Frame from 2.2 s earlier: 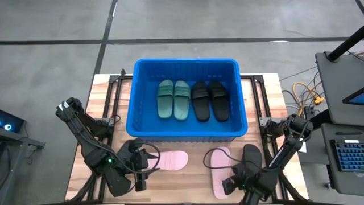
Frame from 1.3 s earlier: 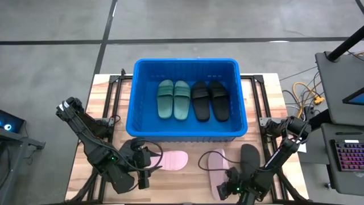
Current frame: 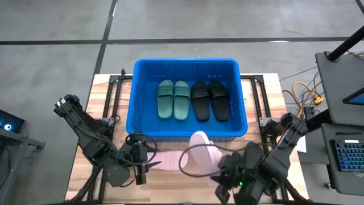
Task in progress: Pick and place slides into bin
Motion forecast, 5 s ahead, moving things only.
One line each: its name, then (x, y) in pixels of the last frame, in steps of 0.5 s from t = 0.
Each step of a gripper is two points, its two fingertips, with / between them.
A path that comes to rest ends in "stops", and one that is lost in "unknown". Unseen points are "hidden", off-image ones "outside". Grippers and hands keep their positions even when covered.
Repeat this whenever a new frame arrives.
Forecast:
pink slide: (207, 160) (208, 139) (209, 118) (216, 100) (224, 81) (222, 72) (222, 76) (222, 82) stops
robot's left gripper: (160, 151)/(161, 161) (161, 149)/(162, 158) (162, 147)/(163, 156) (163, 142)/(165, 152) (167, 135)/(169, 144) (172, 132)/(174, 141) stops
robot's right gripper: (212, 176)/(213, 174) (213, 153)/(214, 151) (209, 132)/(211, 131) (217, 115)/(218, 115) (225, 96)/(227, 95) (221, 85)/(223, 85) (219, 93)/(221, 93) (223, 96)/(224, 96) stops

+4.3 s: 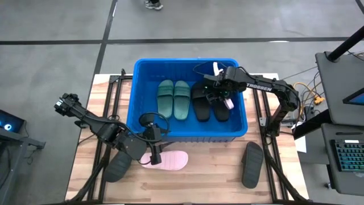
pink slide: (223, 85) (221, 84) (219, 84) (215, 84) (208, 87) (211, 88) (212, 89) (212, 90) (215, 90) (219, 90) (221, 92)
robot's left gripper: (171, 132)/(173, 141) (171, 131)/(173, 140) (172, 126)/(175, 134) (174, 112)/(177, 120) (172, 97)/(177, 104) (165, 76)/(169, 84) (164, 73)/(167, 81) (165, 72)/(168, 80) (165, 72)/(169, 80) stops
robot's right gripper: (223, 97)/(225, 96) (223, 99)/(225, 98) (222, 98)/(223, 97) (214, 96)/(215, 95) (211, 98)/(212, 97) (214, 98)/(215, 97) (217, 98)/(218, 97) (218, 98)/(219, 97) (219, 98)/(221, 97) (219, 101)/(221, 101) (222, 103)/(223, 102)

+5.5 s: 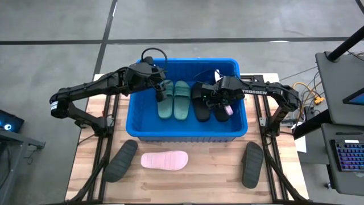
pink slide: (224, 92) (224, 91) (222, 92) (223, 91) (219, 91) (215, 91) (214, 92) (213, 93) stops
robot's right gripper: (224, 103)/(225, 103) (224, 102)/(226, 101) (224, 103)/(225, 102) (225, 101)/(226, 100) (218, 103)/(221, 101) (211, 102)/(218, 99) (211, 104)/(217, 101) (210, 106)/(216, 102) (207, 106)/(216, 101) (206, 108)/(216, 103) (203, 108)/(213, 103)

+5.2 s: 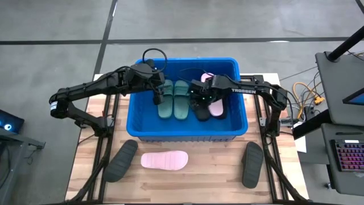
pink slide: (212, 95) (212, 95) (212, 95) (213, 95) (213, 95) (214, 94) (216, 94) (220, 93) (222, 94) stops
robot's right gripper: (197, 107)/(206, 102) (194, 108)/(203, 103) (203, 103)/(211, 95) (211, 97)/(212, 85) (212, 97)/(212, 86) (211, 89)/(211, 88) (216, 86)/(216, 86) (221, 84)/(221, 84) (223, 87)/(224, 86) (221, 88)/(221, 85) (221, 91)/(222, 85)

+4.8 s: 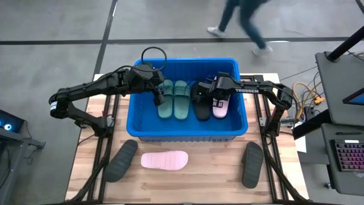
robot's left gripper: (166, 79)/(169, 86) (166, 79)/(169, 87) (166, 79)/(169, 87) (166, 82)/(169, 90) (171, 84)/(172, 92) (170, 100)/(171, 108) (182, 149)/(182, 158) (189, 159)/(192, 167) (190, 167)/(193, 174) (189, 176)/(190, 184) (190, 177)/(192, 185)
robot's right gripper: (220, 90)/(221, 85) (220, 93)/(221, 85) (218, 92)/(220, 84) (218, 100)/(219, 92) (214, 105)/(219, 98) (216, 127)/(221, 119) (228, 160)/(233, 152) (228, 177)/(233, 170) (226, 181)/(232, 173) (226, 183)/(231, 174) (227, 187)/(233, 179)

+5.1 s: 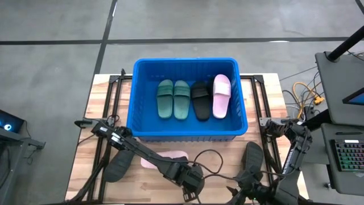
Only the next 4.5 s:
pink slide: (165, 161) (165, 161) (165, 161) (165, 161) (165, 161) (165, 161) (166, 161) (167, 163) (167, 168) (167, 175)
robot's left gripper: (190, 177)/(192, 186) (184, 172)/(189, 182) (187, 164)/(193, 171) (172, 162)/(176, 171) (163, 169)/(167, 179) (156, 164)/(160, 178) (157, 164)/(160, 175) (157, 168)/(158, 171) (164, 179)/(164, 179) (166, 178)/(166, 178)
robot's right gripper: (228, 187)/(233, 179) (227, 185)/(232, 176) (226, 183)/(230, 174) (224, 182)/(229, 172) (222, 184)/(226, 175) stops

